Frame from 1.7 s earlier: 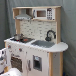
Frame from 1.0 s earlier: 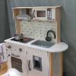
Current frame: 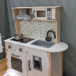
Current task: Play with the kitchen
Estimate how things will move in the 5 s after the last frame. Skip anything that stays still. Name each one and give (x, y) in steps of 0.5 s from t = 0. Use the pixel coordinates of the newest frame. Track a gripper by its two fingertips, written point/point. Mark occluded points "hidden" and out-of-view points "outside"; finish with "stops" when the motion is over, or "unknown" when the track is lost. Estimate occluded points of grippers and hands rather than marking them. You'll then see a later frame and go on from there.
gripper: (4, 38)/(5, 45) (2, 35)/(3, 42) (1, 32)/(2, 40) (2, 30)/(2, 38) (4, 28)/(3, 36) (7, 28)/(6, 35) (10, 26)/(8, 34) (12, 26)/(10, 33) (14, 27)/(11, 33) (14, 27)/(11, 33) (15, 28)/(11, 33)

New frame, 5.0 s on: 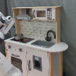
gripper: (15, 28)/(11, 33) (15, 28)/(11, 33) (16, 29)/(12, 33) (17, 30)/(13, 34) (18, 30)/(14, 35) (18, 31)/(14, 35) (18, 31)/(15, 35) (18, 31)/(15, 35) (18, 32)/(15, 35) (18, 32)/(16, 35) (18, 32)/(16, 36)

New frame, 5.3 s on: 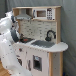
small steel pot: (19, 37) (19, 37) (19, 37) (19, 37) (19, 37) (18, 36) (18, 35) (19, 34) (19, 33) (18, 32) (17, 31)
gripper: (18, 33)/(16, 36) (17, 34)/(16, 37) (18, 35)/(17, 38) (18, 37)/(19, 39) (18, 38)/(18, 38) (18, 37)/(18, 37) (17, 36)/(17, 36) (18, 35)/(18, 35) (18, 34)/(18, 34) (17, 34)/(17, 34) (13, 33)/(13, 33)

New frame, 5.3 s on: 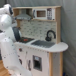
small steel pot: (16, 30) (18, 31) hidden hidden hidden hidden hidden hidden (37, 37) (41, 39) (43, 41)
gripper: (13, 31)/(13, 31) (15, 32)/(15, 32) (17, 33)/(17, 33) (18, 35)/(18, 35) (19, 36)/(19, 36) (21, 38)/(21, 38) (22, 39)/(22, 39) (25, 39)/(25, 39) (33, 40)/(33, 40) (38, 42)/(38, 42) (39, 44)/(39, 44)

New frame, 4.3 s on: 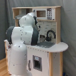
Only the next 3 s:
small steel pot: (41, 38) (42, 41) (43, 42) (42, 43) (42, 44) stops
gripper: (37, 41)/(37, 41) (39, 43)/(39, 43) (39, 45)/(39, 45) (38, 46)/(38, 46) (40, 44)/(36, 47) (40, 42)/(37, 45) (39, 38)/(35, 41)

